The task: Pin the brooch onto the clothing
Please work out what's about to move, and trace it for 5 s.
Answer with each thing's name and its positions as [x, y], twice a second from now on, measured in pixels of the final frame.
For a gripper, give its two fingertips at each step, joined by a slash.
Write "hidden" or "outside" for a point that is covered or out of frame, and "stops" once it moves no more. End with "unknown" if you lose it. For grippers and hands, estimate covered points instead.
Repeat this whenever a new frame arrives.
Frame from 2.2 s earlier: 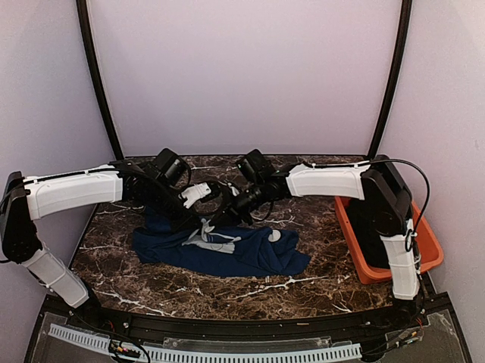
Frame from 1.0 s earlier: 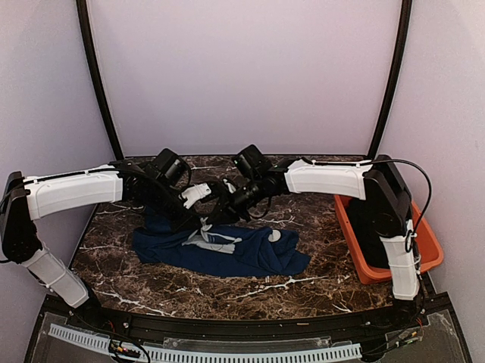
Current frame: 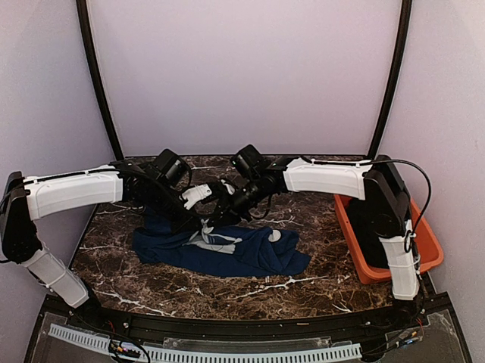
white round brooch: [208, 229] [209, 231] [209, 233] [208, 233] [208, 233] [208, 233] [208, 233] [207, 234] [205, 237] [203, 238] [201, 239]
robot's left gripper: [200, 226]/[200, 227] [200, 226]/[201, 229] [199, 224]/[203, 231] [200, 213]/[206, 222] [193, 220]/[198, 230] [193, 228]/[197, 237] [193, 230]/[194, 233] [194, 231]/[194, 232] [193, 230]/[193, 231] [192, 229]/[192, 230] [192, 223]/[193, 224]
robot's right gripper: [209, 226]/[210, 227] [210, 228]/[210, 228] [210, 230]/[210, 230] [209, 230]/[210, 231] [209, 230]/[210, 231] [209, 231]/[210, 231] [209, 231]/[210, 231] [207, 233]/[208, 233] [206, 234]/[207, 235] [207, 236]/[207, 237] [202, 236]/[203, 237]

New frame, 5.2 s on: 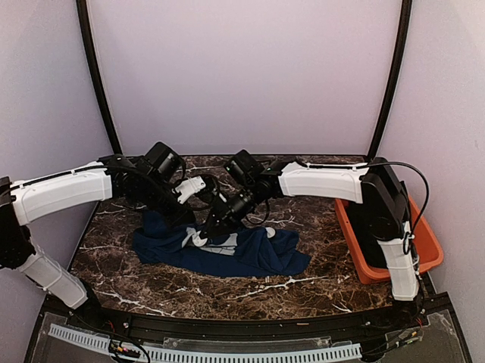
white round brooch: [200, 240] [205, 241] [210, 234] stops
robot's left gripper: [192, 217]/[194, 220] [193, 206]/[199, 217] [202, 216]/[207, 227] [203, 219]/[207, 230] [204, 220]/[208, 230] [206, 224]/[209, 233] [207, 225]/[209, 232] [207, 226]/[210, 233] [208, 228]/[210, 234] [206, 225]/[208, 230] [207, 222]/[208, 226]
robot's right gripper: [202, 238]/[202, 239] [208, 239]/[209, 240] [211, 231]/[212, 231] [213, 231]/[213, 231] [213, 231]/[213, 231] [214, 230]/[214, 230] [215, 230]/[215, 230] [216, 231]/[216, 231] [217, 232]/[217, 233] [216, 231]/[216, 231] [214, 228]/[215, 229]

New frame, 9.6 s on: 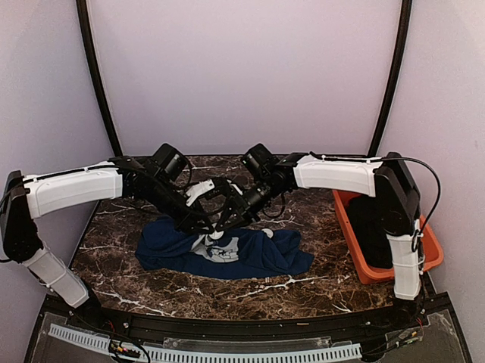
white round brooch: [216, 234] [217, 235] [217, 236] [218, 235] [218, 232] [217, 229] [217, 225] stops
robot's left gripper: [211, 227]/[213, 232] [211, 229]/[213, 234] [212, 230]/[213, 234] [211, 230]/[213, 234] [212, 224]/[215, 232] [213, 222]/[215, 229] [212, 216]/[214, 228] [209, 215]/[211, 222] [208, 216]/[210, 221] [210, 218]/[211, 223] [211, 220]/[212, 224]
robot's right gripper: [218, 229]/[218, 229] [218, 231]/[219, 231] [219, 231]/[219, 231] [219, 231]/[220, 231] [219, 227]/[219, 227] [218, 225]/[218, 225] [217, 221]/[218, 221] stops

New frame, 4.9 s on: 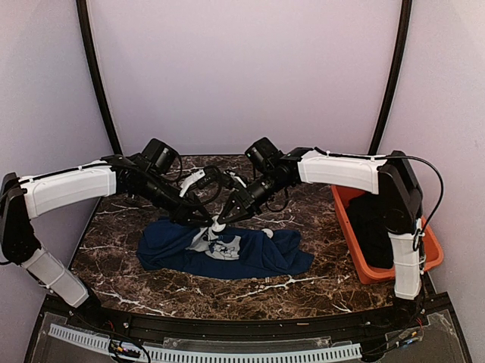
robot's left gripper: [211, 219]/[212, 224] [211, 220]/[213, 225] [211, 219]/[214, 224] [209, 214]/[212, 221] [211, 215]/[213, 222] [207, 207]/[210, 215] [210, 213]/[212, 220] [211, 212]/[213, 219] [211, 212]/[213, 219] [212, 213]/[213, 219] [212, 217]/[214, 223]

